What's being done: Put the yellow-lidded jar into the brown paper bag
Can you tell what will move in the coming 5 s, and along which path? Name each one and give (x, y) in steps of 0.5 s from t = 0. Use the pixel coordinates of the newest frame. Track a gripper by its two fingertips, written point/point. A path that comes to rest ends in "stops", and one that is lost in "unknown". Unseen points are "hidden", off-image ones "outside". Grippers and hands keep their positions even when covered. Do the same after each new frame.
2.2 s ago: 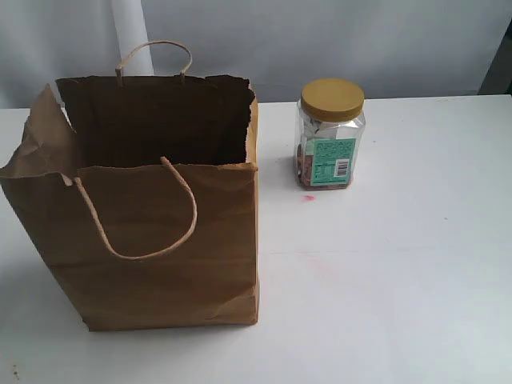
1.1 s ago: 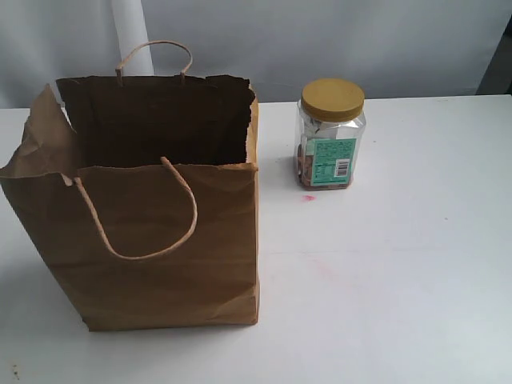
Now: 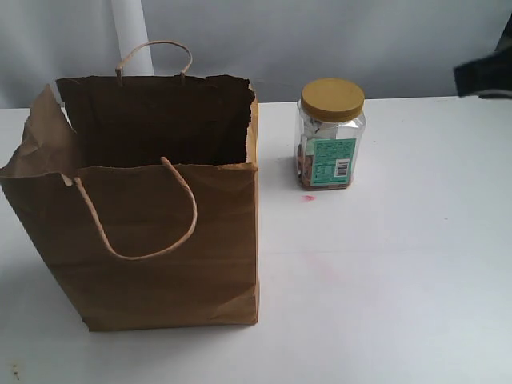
yellow-lidded clear jar: (330, 134) (330, 134) (330, 134) (330, 134) (330, 134) (330, 134) (330, 137) (339, 101) (369, 26) (292, 7) (195, 18)
robot's right gripper: (487, 76)/(487, 76) (354, 26)/(354, 26) (327, 76)/(334, 74) (295, 76)/(361, 63) (296, 89)/(360, 77) (294, 105)/(353, 92) (296, 109)/(353, 96) (303, 70)/(364, 60) outside outside outside

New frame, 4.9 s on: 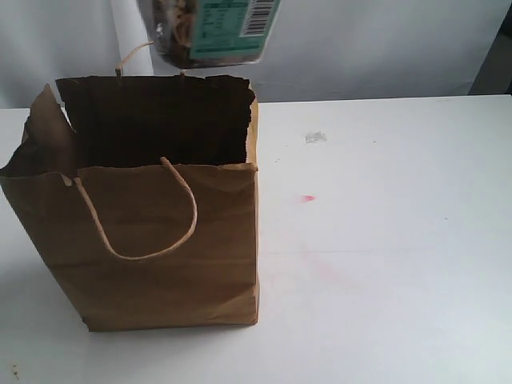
yellow-lidded clear jar: (213, 4) (146, 56) (147, 119) (160, 172) hidden hidden hidden hidden hidden hidden hidden
robot's right gripper: outside outside (71, 38)/(170, 21) (113, 150)/(188, 123) (131, 172)/(202, 144) (134, 190)/(203, 161) (133, 197)/(201, 167) (131, 198)/(198, 165) (125, 199)/(200, 162) (146, 184)/(181, 166) (145, 89)/(146, 89)

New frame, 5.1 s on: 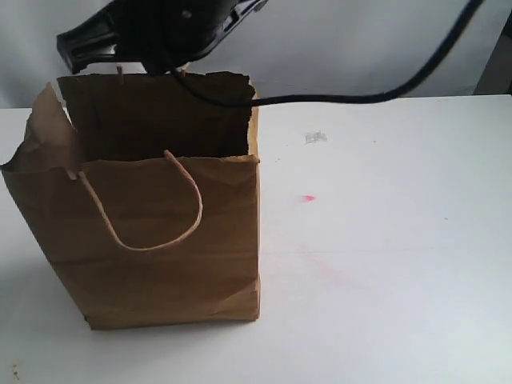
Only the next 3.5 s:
robot's right gripper: (150, 65)/(150, 65) (273, 51)/(273, 51) (416, 268)/(416, 268) (510, 188)/(510, 188) outside outside stops

